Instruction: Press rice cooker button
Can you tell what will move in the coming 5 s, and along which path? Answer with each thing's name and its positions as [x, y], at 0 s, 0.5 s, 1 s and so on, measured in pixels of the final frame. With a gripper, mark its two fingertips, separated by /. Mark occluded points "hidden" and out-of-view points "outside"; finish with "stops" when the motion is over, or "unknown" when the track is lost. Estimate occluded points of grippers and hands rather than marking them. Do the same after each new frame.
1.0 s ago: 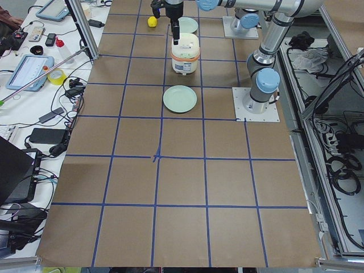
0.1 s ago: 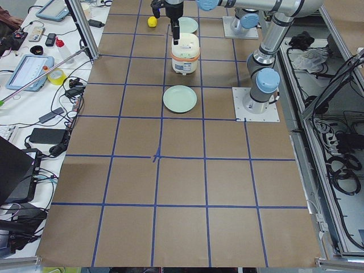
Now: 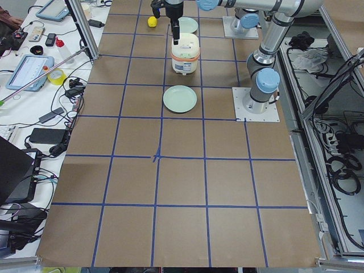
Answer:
right gripper: [176, 19]/[176, 19] [177, 20]/[177, 19] [179, 22]/[179, 21] [182, 25]/[182, 24] [186, 28]/[186, 27] [187, 32]/[187, 31] [188, 34]/[188, 33] [185, 31]/[185, 31] [183, 28]/[183, 28] [181, 25]/[181, 25] [178, 22]/[178, 22]

